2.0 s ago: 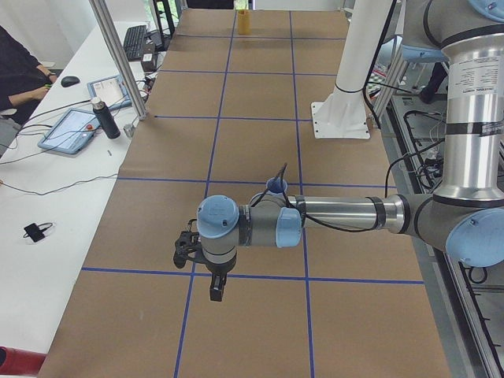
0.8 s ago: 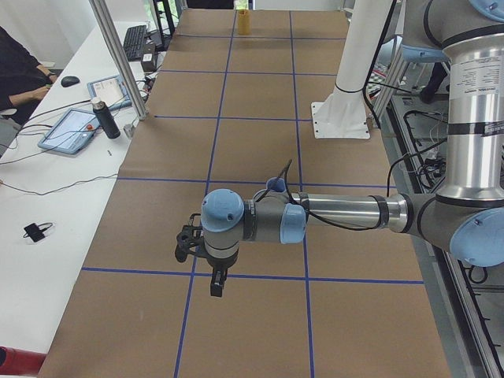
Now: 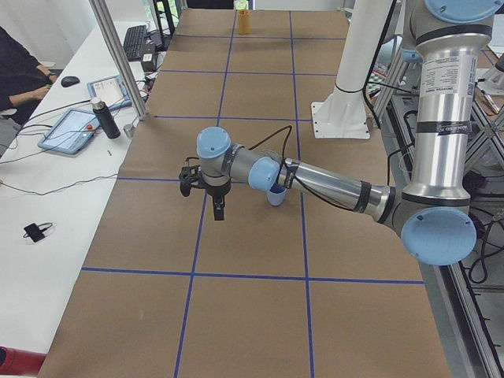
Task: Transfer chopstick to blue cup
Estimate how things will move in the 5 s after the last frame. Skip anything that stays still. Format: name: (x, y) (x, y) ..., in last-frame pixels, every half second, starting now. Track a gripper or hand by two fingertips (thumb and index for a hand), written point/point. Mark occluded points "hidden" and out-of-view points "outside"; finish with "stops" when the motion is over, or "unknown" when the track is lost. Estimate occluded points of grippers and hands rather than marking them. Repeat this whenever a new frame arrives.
blue cup: (276, 192) (276, 192) (276, 192) (276, 192) (276, 192) (276, 188) (276, 179) (268, 163) (253, 142) (236, 122) (223, 106)
robot's left gripper: (220, 218)/(220, 195) (250, 195)/(246, 175) (273, 204)/(269, 183) (279, 206)/(275, 185) (279, 207)/(276, 186) (280, 205)/(277, 188) (277, 189)/(277, 188) (272, 169)/(272, 168) (246, 132)/(246, 132) (228, 110)/(228, 109) (227, 109)/(227, 109)

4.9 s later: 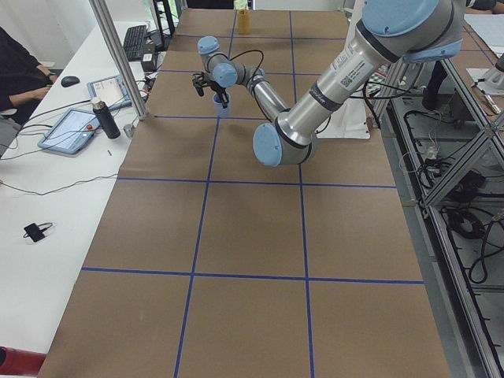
robot's left gripper: (226, 109)/(226, 108) (232, 110)/(231, 109) (233, 108)/(230, 100) (226, 101)/(220, 87) (225, 103)/(220, 89) (224, 104)/(218, 90) (223, 107)/(217, 92) (223, 108)/(218, 94) stops
robot's right gripper: (250, 6)/(251, 0) (250, 6)/(251, 1) (250, 6)/(251, 1) (248, 7)/(250, 1) (244, 4)/outside (239, 5)/outside (244, 11)/(236, 3) (247, 10)/(238, 3) (246, 6)/(240, 2) (246, 6)/(240, 2) (246, 10)/(240, 6)

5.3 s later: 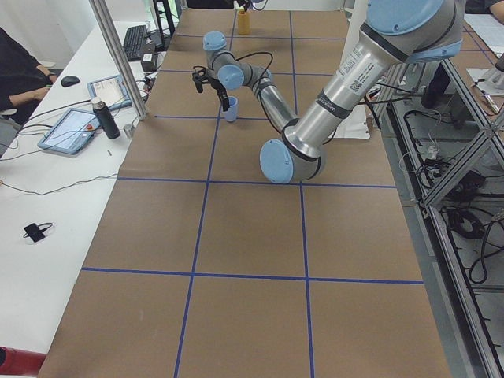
robot's left gripper: (226, 110)/(220, 95) (226, 110)/(221, 95) (226, 109)/(221, 94) (226, 109)/(221, 94) (227, 110)/(222, 94) (227, 110)/(222, 95) (227, 110)/(222, 94) (227, 110)/(222, 95) (228, 115)/(223, 100) (228, 118)/(223, 103) (228, 124)/(224, 108)

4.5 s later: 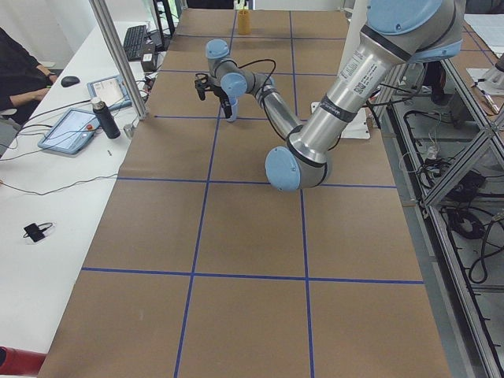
robot's left gripper: (228, 118)/(223, 103) (228, 123)/(224, 108) (228, 125)/(224, 110) (228, 125)/(224, 110) (228, 126)/(224, 111) (228, 126)/(224, 111) (228, 127)/(224, 112) stops

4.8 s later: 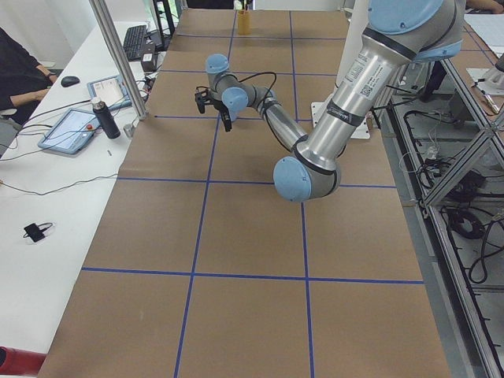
pink chopstick: hidden hidden hidden hidden hidden hidden (229, 2) (232, 30) (229, 51) (223, 67) (218, 82)
robot's left gripper: (228, 131)/(224, 115) (228, 130)/(224, 115) (228, 130)/(224, 115) (228, 130)/(224, 114) (228, 130)/(224, 114) (228, 130)/(224, 114) (226, 129)/(221, 114) (216, 139)/(213, 121) (207, 170)/(208, 151) (204, 189)/(206, 168) (203, 193)/(205, 172)
robot's right gripper: (248, 10)/(244, 9) (247, 10)/(245, 10) (245, 6)/(244, 6) outside outside outside outside (223, 20)/(223, 19) (219, 40)/(219, 39) (211, 57)/(210, 56) (210, 70)/(209, 69)

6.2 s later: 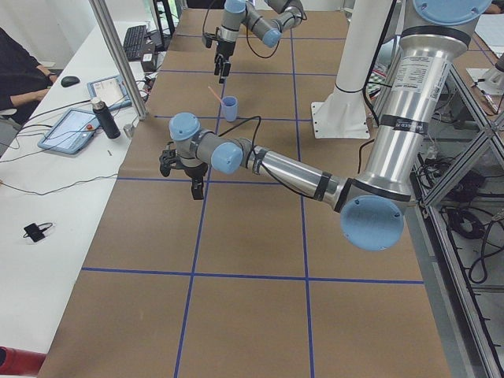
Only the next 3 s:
hand on the right: (52, 81)/(56, 80) (52, 81)/(56, 80) (52, 81)/(56, 80) (52, 81)/(56, 80) (48, 78)/(52, 79) (41, 73)/(47, 77) (35, 69)/(41, 75)
robot's left gripper: (200, 198)/(202, 177) (193, 207)/(196, 184) (189, 240)/(194, 214) (208, 276)/(208, 247) (207, 275)/(207, 247) (206, 278)/(207, 250) (207, 282)/(207, 253)
robot's right gripper: (223, 80)/(218, 73) (228, 49)/(226, 42) (236, 26)/(237, 18) (248, 7)/(247, 1) (251, 5)/outside stops

